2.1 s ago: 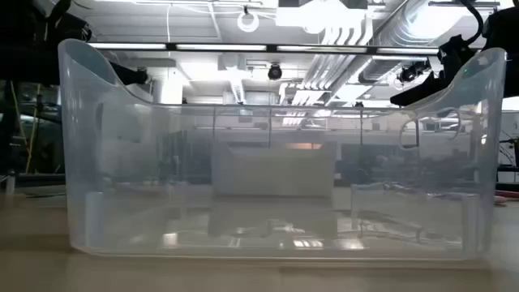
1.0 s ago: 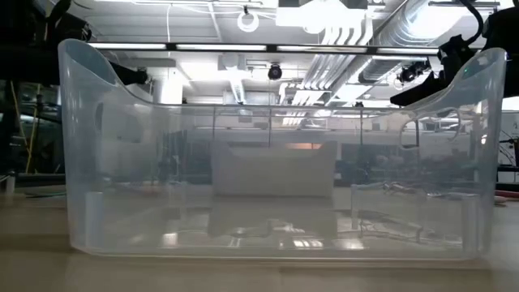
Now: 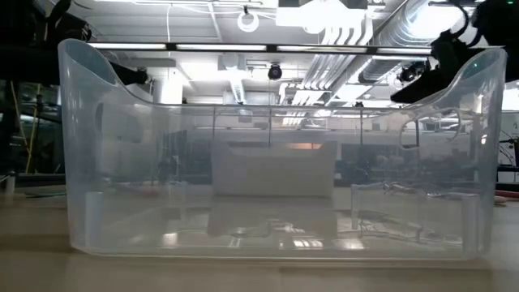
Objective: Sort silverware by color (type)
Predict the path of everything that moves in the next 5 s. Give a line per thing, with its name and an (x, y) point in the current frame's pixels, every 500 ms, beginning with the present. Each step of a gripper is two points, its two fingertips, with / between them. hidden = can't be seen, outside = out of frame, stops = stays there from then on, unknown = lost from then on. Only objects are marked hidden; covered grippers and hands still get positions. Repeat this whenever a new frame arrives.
red-handled knife: (478, 193) (478, 193) (478, 193) (478, 193) (453, 191) (428, 188) (416, 187) (413, 187) (410, 187) (371, 123) (305, 125)
robot's right gripper: (391, 102)/(392, 102) (401, 142)/(404, 145) (439, 179)/(443, 178) (429, 189)/(431, 188) (415, 181)/(415, 181) (368, 107)/(369, 107) (402, 166)/(403, 166) (400, 195)/(399, 192) (396, 186)/(396, 186) (337, 106)/(337, 106) (263, 107)/(263, 107)

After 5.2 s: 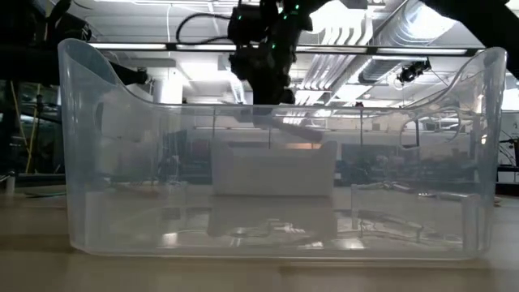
red-handled knife: (279, 126) (270, 142) (264, 152) hidden hidden hidden hidden hidden hidden hidden hidden
robot's left gripper: (143, 77)/(143, 77) (143, 77)/(143, 77) (143, 77)/(143, 77) (143, 78)/(143, 78) (143, 78)/(143, 78) (143, 71)/(143, 71) (146, 71)/(146, 71) (162, 101)/(162, 101) (182, 110)/(182, 110) (174, 152)/(174, 152) (165, 174)/(161, 176)
robot's right gripper: (259, 126)/(259, 126) (264, 157)/(264, 157) (262, 156)/(265, 158) (259, 132)/(259, 132) (257, 110)/(257, 111) (299, 71)/(299, 71) (313, 76)/(313, 76) (315, 77)/(315, 77) stops

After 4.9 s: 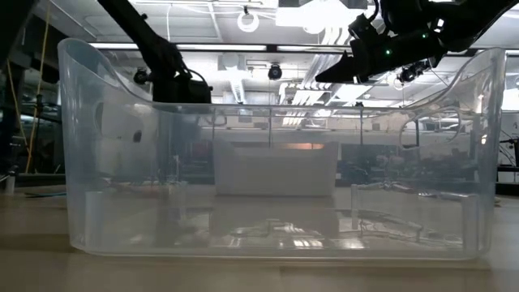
slim metal utensil: (169, 185) (169, 185) (169, 185) (169, 185) (192, 167) (230, 137) (263, 120) (268, 147) hidden hidden hidden
robot's left gripper: (164, 169)/(161, 171) (165, 176)/(161, 179) (163, 178)/(160, 180) (162, 183)/(160, 184) (168, 152)/(168, 152) (223, 103)/(223, 103) (269, 119)/(269, 119) (263, 148)/(263, 148) (264, 150)/(263, 151) (265, 145)/(265, 145) (256, 111)/(256, 111)
robot's right gripper: (315, 80)/(315, 80) (313, 77)/(313, 77) (312, 75)/(312, 75) (312, 75)/(312, 75) (312, 75)/(312, 75) (312, 75)/(312, 75) (312, 77)/(312, 77) (313, 78)/(313, 78) (313, 79)/(313, 79) (315, 83)/(315, 83) (320, 99)/(320, 99)

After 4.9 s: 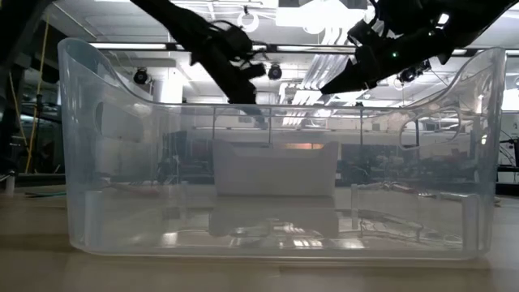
white-handled fork: (378, 187) (378, 187) (378, 187) (378, 187) (378, 186) (379, 182) (380, 177) (383, 146) (376, 83) (330, 25) (304, 82)
robot's left gripper: (262, 118)/(262, 118) (227, 88)/(227, 88) (207, 96)/(207, 96) stops
robot's right gripper: (320, 93)/(320, 93) (336, 131)/(336, 131) (380, 149)/(383, 146) (387, 176)/(382, 171) (385, 185)/(379, 181) (385, 189)/(382, 187) (382, 186)/(381, 185) (379, 145)/(379, 144) (379, 78)/(380, 81) (304, 20)/(307, 27) (281, 88)/(285, 93)

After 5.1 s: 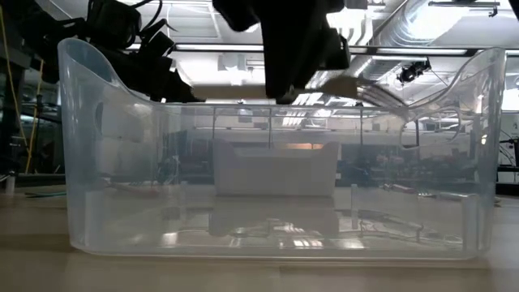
white-handled fork: (299, 93) (286, 137) (281, 201) stops
red-handled fork: (132, 189) (132, 189) (132, 189) (132, 189) (132, 189) (132, 189) (132, 189) (132, 189) (132, 189) (132, 189) (138, 175)
robot's left gripper: (206, 98)/(206, 98) (206, 99)/(206, 99) (206, 100)/(206, 100) (204, 105)/(204, 105) (205, 104)/(205, 104) (203, 109)/(203, 109) (170, 119)/(169, 119) (149, 141)/(145, 139) (136, 163)/(125, 160) (130, 180)/(117, 181) (130, 189)/(122, 191)
robot's right gripper: (282, 102)/(286, 107) (270, 136)/(274, 140) (276, 121)/(283, 133) (291, 51)/(291, 52) (309, 51)/(309, 51) (312, 59)/(312, 59) (313, 74)/(313, 74) (316, 80)/(316, 80) stops

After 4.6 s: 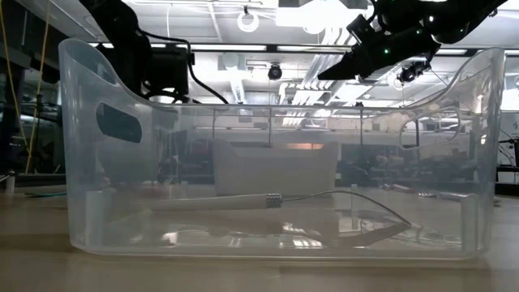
red-handled fork: (132, 189) (140, 171) (157, 142) (209, 75) (220, 74) (231, 72) (241, 67) (247, 52) (249, 55) (250, 63) (266, 79)
robot's left gripper: (133, 183)/(120, 184) (126, 188)/(121, 189) (160, 151)/(158, 151) (215, 74)/(216, 74) (229, 68)/(231, 70) (234, 68)/(236, 71) (249, 61)/(250, 65) (254, 47)/(255, 51) (254, 50)/(255, 55) (245, 56)/(248, 66) (213, 60)/(218, 66)
robot's right gripper: (318, 78)/(318, 78) (317, 78)/(317, 78) (318, 80)/(318, 80) (310, 65)/(310, 65) (281, 30)/(285, 40) (264, 29)/(270, 40) (278, 26)/(282, 43) (268, 44)/(273, 63) (269, 59)/(269, 61) (276, 69)/(276, 70) (294, 85)/(294, 86)

